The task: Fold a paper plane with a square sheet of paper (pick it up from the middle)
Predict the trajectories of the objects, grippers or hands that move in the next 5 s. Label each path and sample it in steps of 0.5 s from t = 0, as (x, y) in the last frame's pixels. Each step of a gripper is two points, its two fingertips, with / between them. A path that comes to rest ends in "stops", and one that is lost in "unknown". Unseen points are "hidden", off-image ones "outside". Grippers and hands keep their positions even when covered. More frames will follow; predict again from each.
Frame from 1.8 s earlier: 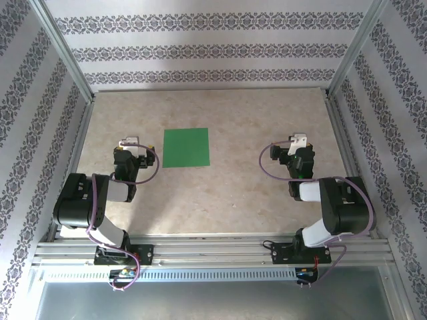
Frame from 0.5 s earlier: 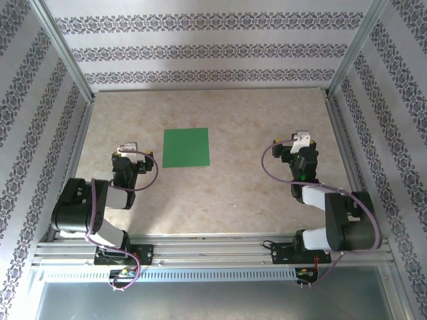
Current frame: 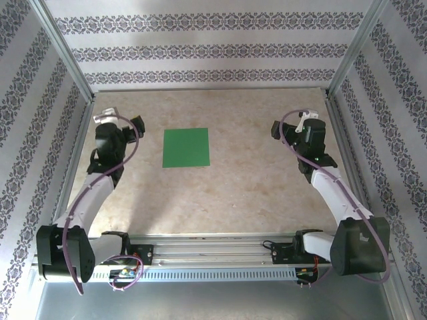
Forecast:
green paper sheet: (186, 147) (186, 147) (186, 148) (185, 154) (181, 175) (181, 179) (181, 179) (179, 178) (198, 169) (213, 163) (211, 166)
robot's left gripper: (112, 125)/(136, 119) (148, 140)/(169, 132) (177, 143)/(196, 136) (176, 155)/(195, 149) (171, 176)/(194, 175) (169, 175)/(191, 178) (172, 176)/(192, 179) (173, 176)/(187, 178) (196, 166)/(203, 165) (208, 164)/(214, 162) (203, 166)/(209, 163)
robot's right gripper: (279, 124)/(301, 129) (262, 129)/(279, 140) (251, 129)/(265, 141) (248, 130)/(263, 143) (250, 130)/(265, 142) (250, 129)/(265, 141) (250, 129)/(265, 141) (250, 129)/(265, 141) (249, 130)/(264, 142) (238, 139)/(249, 146) (218, 159)/(223, 162)

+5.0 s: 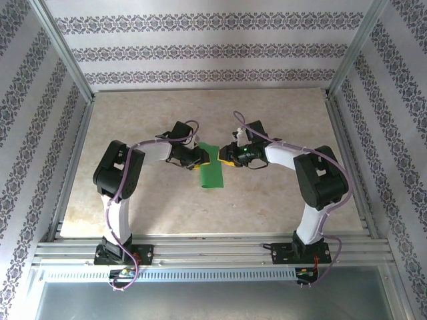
robot's left gripper: (203, 166)/(209, 163) (202, 166)/(209, 164) (197, 166)/(207, 162) (196, 169)/(207, 166) (197, 169)/(205, 166) (196, 169)/(203, 167) stops
robot's right gripper: (218, 159)/(224, 162) (215, 161)/(218, 163) (216, 165)/(219, 167) (215, 165)/(219, 166) (215, 158)/(219, 160) (225, 153)/(229, 155) (225, 152)/(230, 154) (225, 151)/(229, 154) (223, 152)/(228, 155) (221, 154)/(225, 157) (213, 157)/(215, 158)

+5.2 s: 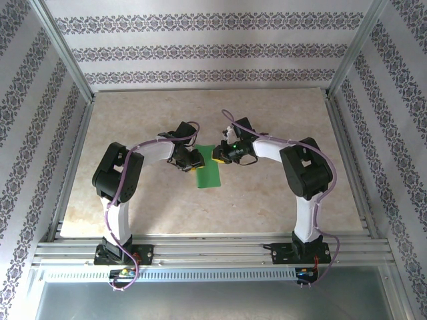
robot's left gripper: (195, 170)/(201, 168) (195, 170)/(201, 168) (195, 170)/(201, 168) (191, 167)/(199, 164) (203, 160)/(203, 160) (201, 169)/(201, 169) (199, 170)/(199, 169) (197, 172)/(197, 172) (196, 173)/(196, 173) (202, 173)/(202, 173) (198, 175)/(199, 175)

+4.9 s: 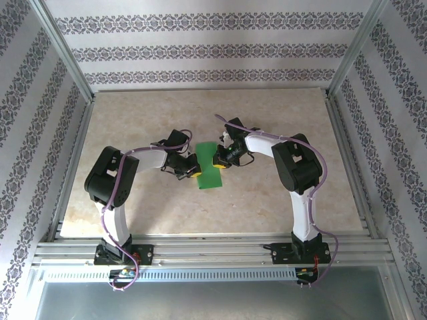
robot's left gripper: (199, 175)/(200, 174) (199, 172)/(200, 172) (202, 179)/(202, 179) (199, 186)/(199, 186) (202, 181)/(202, 181) (202, 188)/(202, 188) (199, 171)/(199, 170) (197, 163)/(197, 162) (198, 158)/(198, 158) (199, 158)/(199, 158) (196, 160)/(197, 160)

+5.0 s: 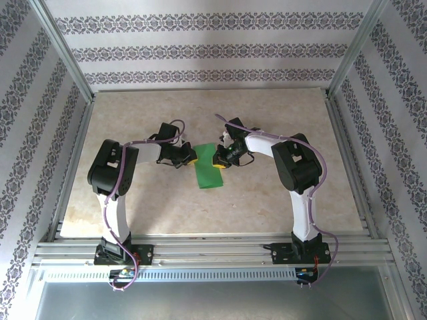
robot's left gripper: (196, 160)/(197, 160) (198, 153)/(198, 153) (193, 153)/(193, 152) (190, 146)/(190, 145) (195, 146)/(195, 145) (192, 148)/(192, 148) (187, 145)/(187, 145) (197, 166)/(200, 164) (202, 159)/(204, 158) stops
robot's right gripper: (214, 166)/(216, 167) (214, 166)/(216, 167) (214, 166)/(216, 167) (214, 166)/(215, 166) (214, 166)/(215, 166) (214, 165)/(215, 166) (213, 164)/(215, 165) (219, 161)/(226, 164) (223, 174)/(230, 179) (217, 175)/(224, 180) (215, 177)/(222, 182)

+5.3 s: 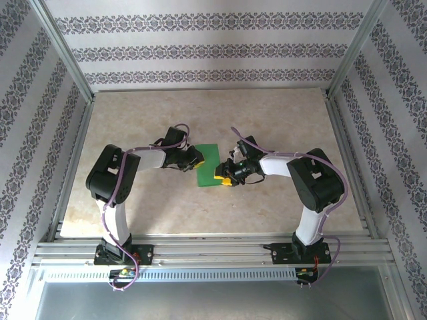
robot's right gripper: (215, 177)/(220, 182) (216, 179)/(220, 182) (218, 179)/(221, 181) (220, 181)/(222, 182) (222, 182)/(222, 183) (227, 184)/(227, 184) (226, 181)/(227, 181) (219, 174)/(219, 174) (213, 173)/(213, 173) (210, 172)/(211, 172) (209, 172)/(209, 172)

